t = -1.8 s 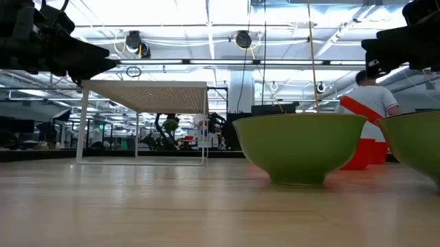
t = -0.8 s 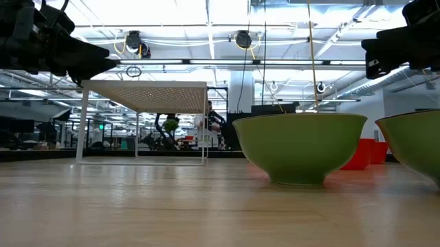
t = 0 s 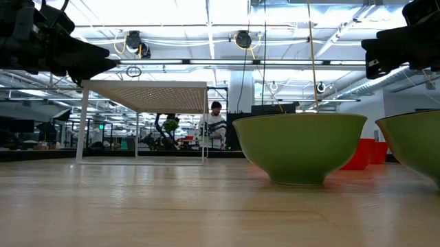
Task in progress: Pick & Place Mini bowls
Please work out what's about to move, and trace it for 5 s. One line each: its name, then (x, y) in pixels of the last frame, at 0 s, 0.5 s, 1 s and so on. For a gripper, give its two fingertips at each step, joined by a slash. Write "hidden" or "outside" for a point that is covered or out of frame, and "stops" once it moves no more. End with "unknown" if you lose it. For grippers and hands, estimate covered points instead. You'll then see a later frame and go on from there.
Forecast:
robot's right gripper: (377, 52)/(365, 58) (377, 52)/(365, 58) (377, 52)/(365, 58) (377, 52)/(365, 58) (377, 52)/(365, 58) (377, 52)/(365, 58) (377, 52)/(365, 58) (377, 52)/(365, 58) (376, 49)/(365, 52) outside (345, 19)/(343, 28)

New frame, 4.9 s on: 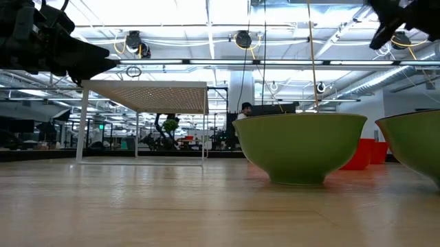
small red bowl: (371, 153) (371, 153) (371, 153) (371, 153) (371, 153) (371, 153) (370, 153) (350, 135) (302, 91) (296, 67) (289, 44)
robot's left gripper: (117, 63)/(109, 54) (117, 63)/(109, 54) (117, 63)/(109, 54) (117, 63)/(109, 54) (117, 63)/(109, 54) (117, 63)/(109, 54) (117, 63)/(109, 54) (117, 63)/(109, 54) (117, 63)/(109, 54) (117, 63)/(109, 54) (116, 32)/(109, 23)
robot's right gripper: outside/(357, 6) (342, 64)/(350, 66) (368, 105)/(381, 104) (376, 143)/(390, 142) (374, 142)/(384, 142) (373, 148)/(381, 147) (374, 148)/(381, 147) (367, 143)/(367, 143) (315, 85)/(315, 85) (308, 51)/(308, 51) (306, 37)/(306, 37)

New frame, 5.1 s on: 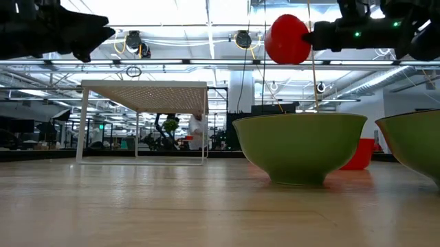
small red bowl: (288, 40) (266, 48) (259, 44) (255, 38) (251, 34) (224, 23) (196, 31) (178, 56) (161, 81) hidden hidden
robot's left gripper: (115, 28)/(108, 20) (129, 43)/(133, 38) (204, 30)/(213, 33) (235, 22)/(245, 27) (228, 29)/(235, 32) (215, 14)/(216, 14) (151, 4)/(151, 4) (145, 53)/(145, 53) (146, 86)/(146, 86) (130, 91)/(130, 91) (132, 91)/(134, 91)
robot's right gripper: (304, 38)/(304, 38) (282, 43)/(282, 43) (271, 31)/(271, 31) (272, 27)/(272, 27) (272, 24)/(272, 24) (267, 25)/(269, 25) (267, 28)/(271, 27) stops

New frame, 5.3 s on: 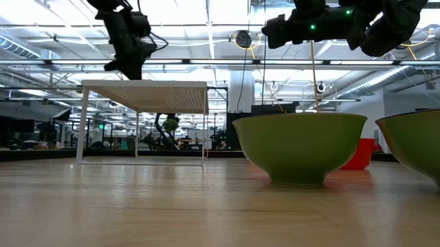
robot's left gripper: (141, 86)/(142, 86) (158, 40)/(162, 32) outside (169, 32)/(167, 30) (177, 20)/(175, 21) (177, 22)/(174, 20) (177, 25)/(174, 24) stops
robot's right gripper: (267, 30)/(270, 29) (285, 47)/(289, 45) (274, 48)/(274, 49) (339, 97)/(341, 99) (352, 117)/(354, 118) (352, 129)/(357, 132) (358, 135)/(364, 138) (360, 135)/(365, 138) (355, 144)/(360, 145) (338, 136)/(345, 133) (347, 131)/(353, 132)

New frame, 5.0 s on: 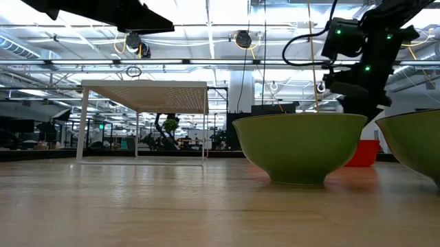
small red bowl: (357, 153) (357, 153) (357, 153) (357, 153) (358, 153) (364, 153) (361, 152) (350, 148) (338, 144) hidden (276, 99)
robot's right gripper: (347, 131)/(353, 132) (363, 141)/(370, 141) (360, 143)/(367, 143) (361, 143)/(367, 143) (363, 143)/(365, 143) (363, 143)/(364, 143) (362, 142)/(362, 142) (351, 139)/(351, 139) (337, 133)/(337, 133) (311, 118)/(311, 118) (287, 88)/(287, 88)

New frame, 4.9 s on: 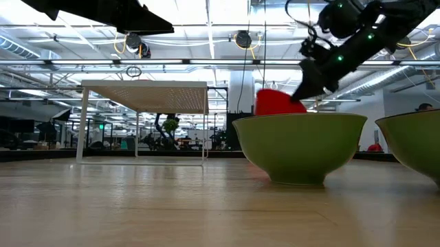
small red bowl: (280, 108) (260, 61) (247, 54) (245, 39) (244, 35) (240, 36) (236, 37) (224, 33) (199, 22) (172, 17) (157, 19)
robot's left gripper: (176, 29)/(173, 27) (176, 28)/(173, 27) (185, 28)/(183, 27) (207, 28)/(216, 29) (221, 30)/(232, 32) (217, 29)/(229, 31) (219, 30)/(223, 31) (212, 26)/(212, 26) (184, 11)/(184, 12) (156, 8)/(157, 9) (133, 6)/(134, 6)
robot's right gripper: (291, 97)/(291, 97) (278, 56)/(278, 56) (266, 47)/(266, 47) (266, 33)/(266, 33) (265, 30)/(265, 30) (263, 31)/(263, 31) (262, 31)/(262, 31) (256, 32)/(257, 31) (254, 39)/(259, 39) (258, 53)/(260, 52) (287, 43)/(287, 43)

